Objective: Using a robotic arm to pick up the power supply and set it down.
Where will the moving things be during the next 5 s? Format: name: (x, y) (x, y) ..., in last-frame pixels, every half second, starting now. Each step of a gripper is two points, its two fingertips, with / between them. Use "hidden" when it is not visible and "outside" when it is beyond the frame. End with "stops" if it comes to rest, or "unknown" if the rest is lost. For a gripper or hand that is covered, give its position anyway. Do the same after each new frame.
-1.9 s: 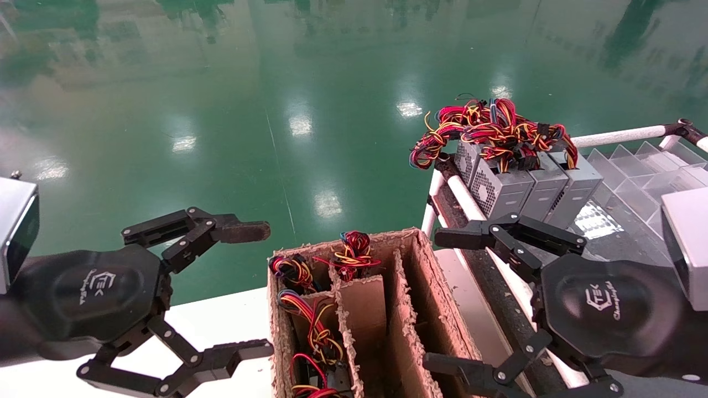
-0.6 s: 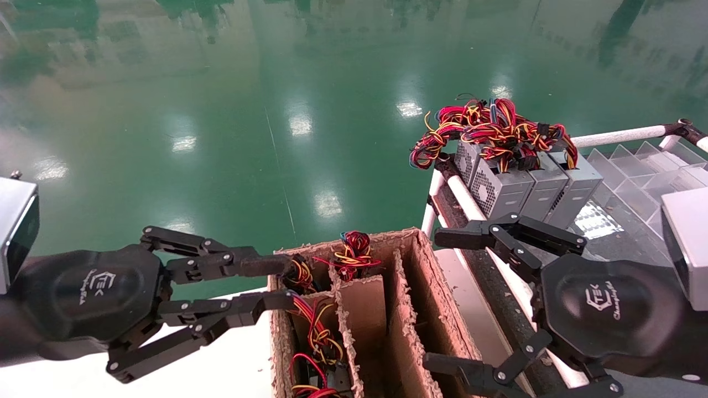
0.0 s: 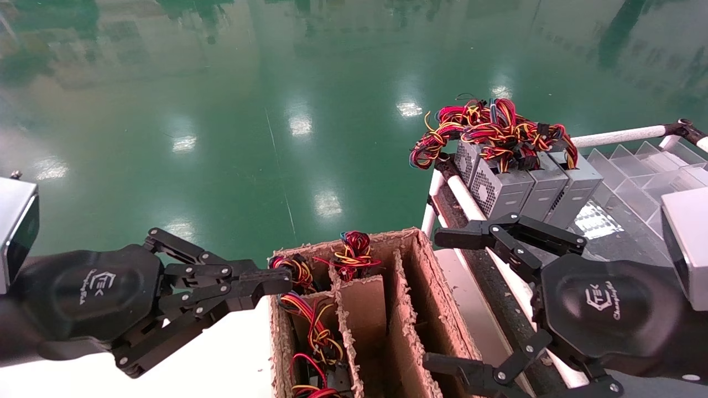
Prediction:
grey power supply with coloured cables: (320, 391) (320, 391) (320, 391) (320, 391) (320, 391) (320, 392) (320, 393) (319, 392) (348, 354) (421, 267) (494, 180)
robot's left gripper: (292, 286)/(292, 277) (292, 287)/(292, 276) (290, 303)/(290, 262) (279, 332)/(280, 241) (269, 348)/(271, 231) stops
robot's right gripper: (427, 359)/(434, 260) (427, 359)/(434, 260) (412, 375)/(420, 289) outside/(370, 362) outside/(336, 380) outside/(325, 384) outside/(316, 394) outside (320, 354)/(322, 346) (380, 232)/(383, 225) (508, 134)/(512, 129)

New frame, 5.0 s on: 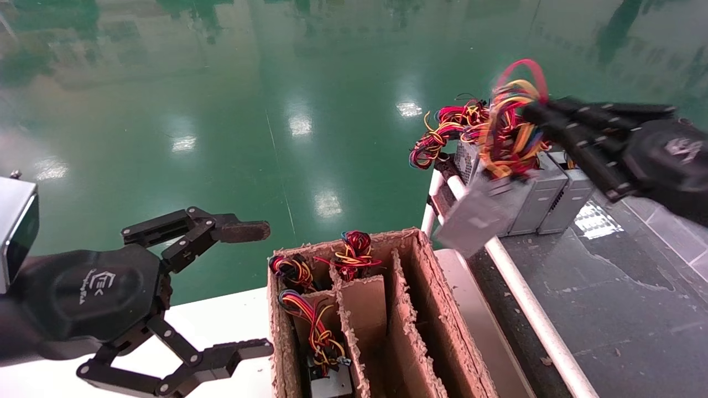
grey power supply with coloured cables: (494, 180) (527, 204) (559, 227) (556, 231) (531, 222) (521, 213) stops
robot's right gripper: (508, 134)/(512, 129) (611, 135)/(615, 131) (609, 179)/(612, 175) (558, 176)/(561, 172) (529, 161)/(532, 158) (524, 153)/(527, 149) (524, 155)/(529, 150) (525, 161)/(539, 146) (521, 169)/(545, 140) (512, 178)/(539, 139) (491, 201)/(514, 152)

